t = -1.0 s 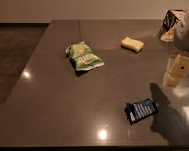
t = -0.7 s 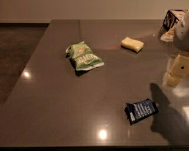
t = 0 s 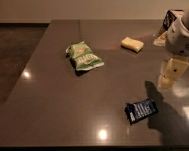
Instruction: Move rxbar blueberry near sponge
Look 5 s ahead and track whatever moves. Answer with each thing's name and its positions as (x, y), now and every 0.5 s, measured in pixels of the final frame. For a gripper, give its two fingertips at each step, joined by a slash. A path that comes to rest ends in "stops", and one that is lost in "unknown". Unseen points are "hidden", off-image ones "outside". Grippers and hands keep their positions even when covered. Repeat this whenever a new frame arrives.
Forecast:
blue rxbar: (142, 111) (142, 111) (142, 111) (142, 111) (142, 111) (142, 111) (140, 107) (139, 97) (140, 78) (145, 58) (149, 48)
robot gripper: (162, 89)/(154, 44) (160, 104)/(143, 56) (159, 119)/(133, 70) (158, 121)/(134, 76) (156, 122)/(134, 83) (150, 119)/(138, 95) (147, 114)/(138, 95) (144, 103)/(137, 87) (145, 84)/(141, 72) (148, 64)/(148, 56) (151, 54)/(152, 47)

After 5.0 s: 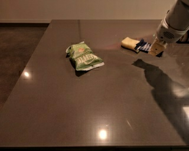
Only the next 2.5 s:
blue rxbar: (149, 48) (146, 50) (141, 52) (138, 53) (137, 55) (138, 57)
robot gripper: (151, 54)/(152, 47) (146, 56)/(149, 49) (141, 58)/(144, 51) (137, 60)/(141, 52) (134, 63)/(144, 51) (132, 66)/(146, 51)

